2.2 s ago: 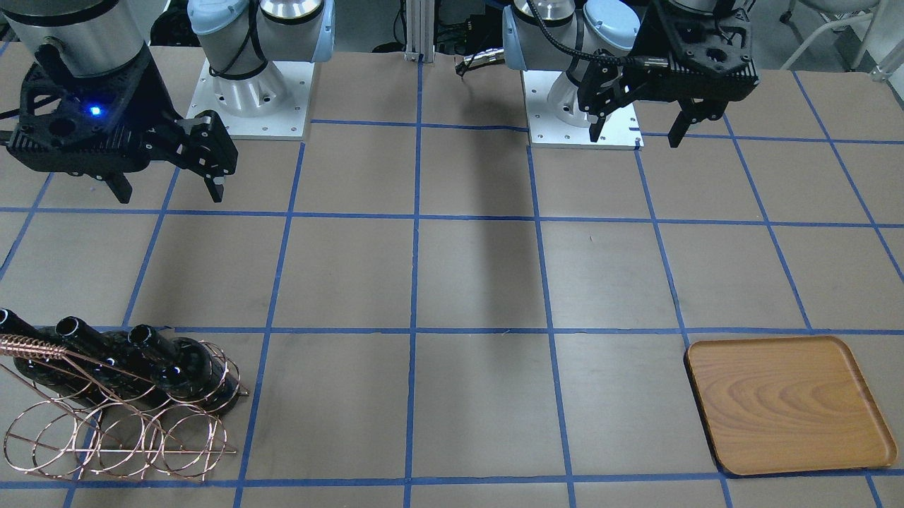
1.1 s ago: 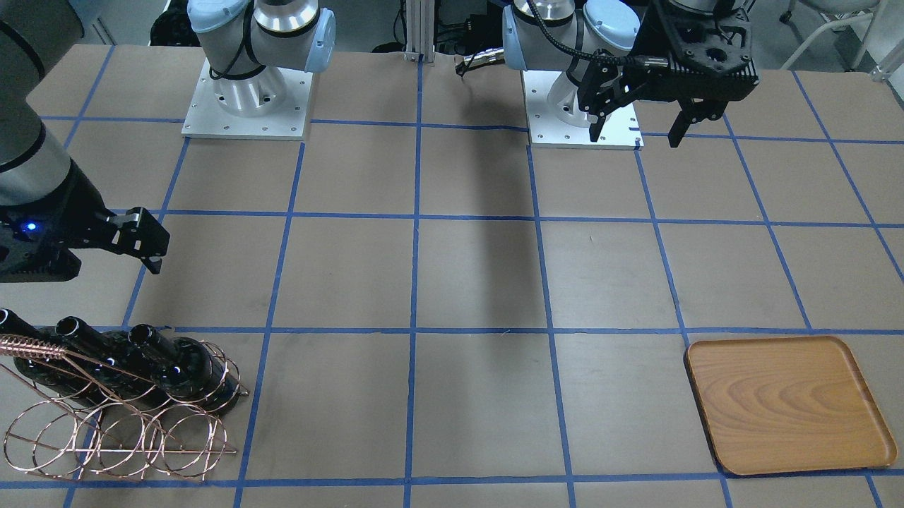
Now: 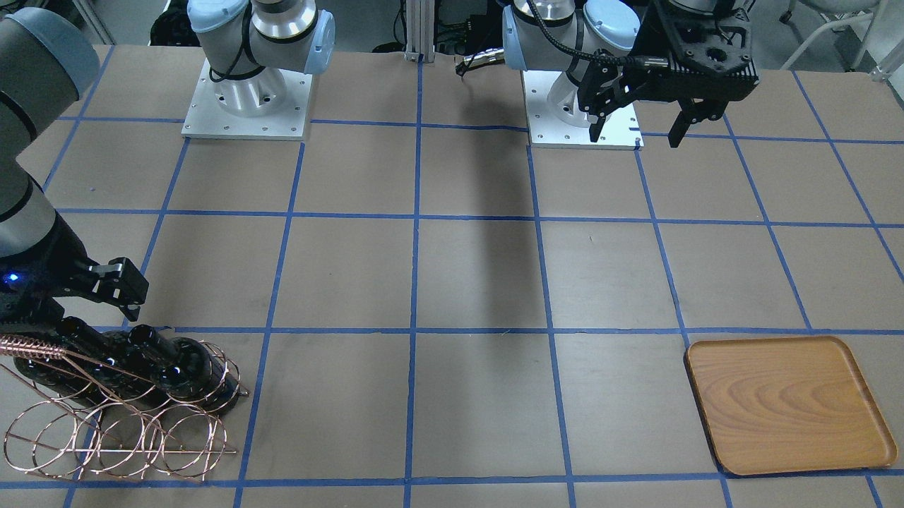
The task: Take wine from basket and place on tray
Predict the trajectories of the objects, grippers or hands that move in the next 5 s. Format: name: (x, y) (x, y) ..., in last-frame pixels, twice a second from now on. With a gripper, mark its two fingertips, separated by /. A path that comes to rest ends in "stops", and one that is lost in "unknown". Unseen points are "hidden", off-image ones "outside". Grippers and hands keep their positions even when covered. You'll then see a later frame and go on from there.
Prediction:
dark wine bottle: (120, 363) (120, 363) (120, 363) (117, 356) (101, 325) (86, 293) (169, 273) (302, 259) (384, 270) (442, 291) (442, 293)
robot's left gripper: (667, 144)/(596, 138) (667, 144)/(596, 138) (667, 144)/(595, 138) (667, 145)/(595, 139) (666, 145)/(594, 139) (665, 146)/(594, 140) (665, 147)/(594, 140) (673, 149)/(603, 144) (718, 157)/(649, 152) (746, 149)/(678, 147) (740, 146)/(674, 144)
robot's right gripper: (131, 310)/(57, 312) (104, 319)/(53, 321) (105, 328)/(62, 330) (106, 332)/(68, 335) (91, 334)/(64, 336) (40, 294)/(7, 295) (83, 171)/(51, 171) (285, 194)/(257, 191) (413, 235)/(388, 233) (452, 256)/(429, 254) (452, 262)/(429, 261)

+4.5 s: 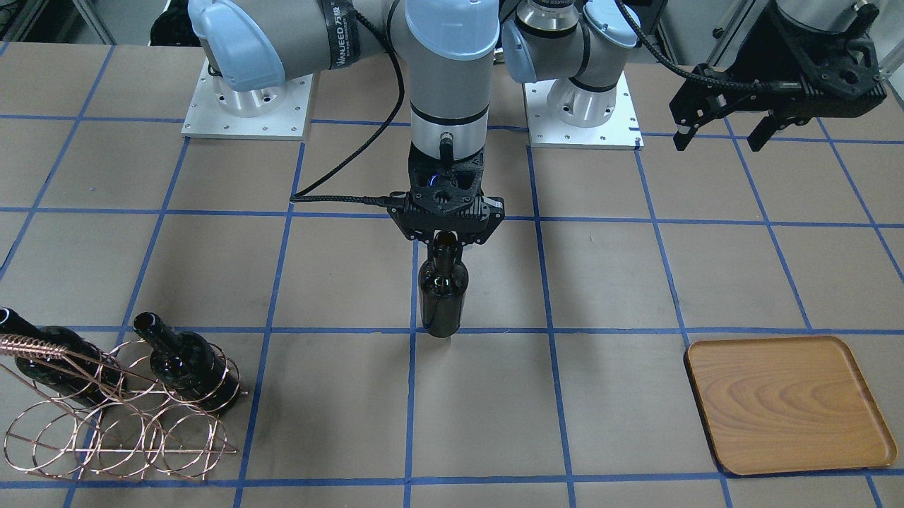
dark wine bottle: (442, 291) (442, 293) (441, 295) (441, 296) (441, 296) (441, 296) (441, 296) (441, 296) (441, 296) (443, 296) (552, 284)
robot's left gripper: (746, 149)/(678, 147) (740, 146)/(674, 144) (741, 145)/(675, 142) (737, 146)/(671, 143) (693, 157)/(627, 153) (588, 184)/(520, 180) (520, 214)/(455, 217) (485, 249)/(423, 253) (470, 260)/(412, 263) (450, 263)/(429, 264) (485, 258)/(463, 258)
robot's right gripper: (452, 255)/(429, 254) (452, 262)/(429, 260) (462, 263)/(418, 260) (363, 259)/(287, 263) (218, 224)/(132, 233) (229, 179)/(146, 187) (236, 164)/(154, 172) (238, 159)/(158, 167) (238, 154)/(157, 161) (224, 146)/(138, 153) (198, 168)/(102, 177)

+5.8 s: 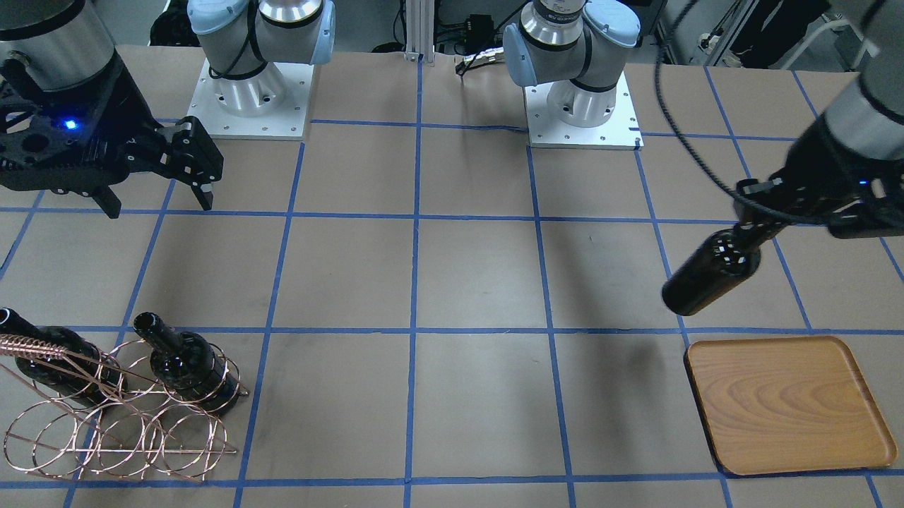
dark wine bottle: (718, 267) (760, 301) (802, 335) (836, 364) (832, 371) (829, 379) stops
robot's left gripper: (753, 235)/(730, 236) (881, 264)/(859, 262) (898, 308)/(875, 305) (887, 332)/(865, 329) (881, 343)/(859, 340) (886, 344)/(847, 339) outside/(856, 303) (833, 257)/(761, 255) (680, 212)/(610, 213) (640, 200)/(570, 199) (635, 192)/(566, 190)
robot's right gripper: (207, 197)/(121, 204) (233, 178)/(151, 185) (247, 161)/(169, 166) (209, 202)/(113, 209) (232, 191)/(147, 198) (249, 175)/(170, 182) (249, 176)/(171, 183) (225, 177)/(142, 182) (207, 175)/(122, 178) stops

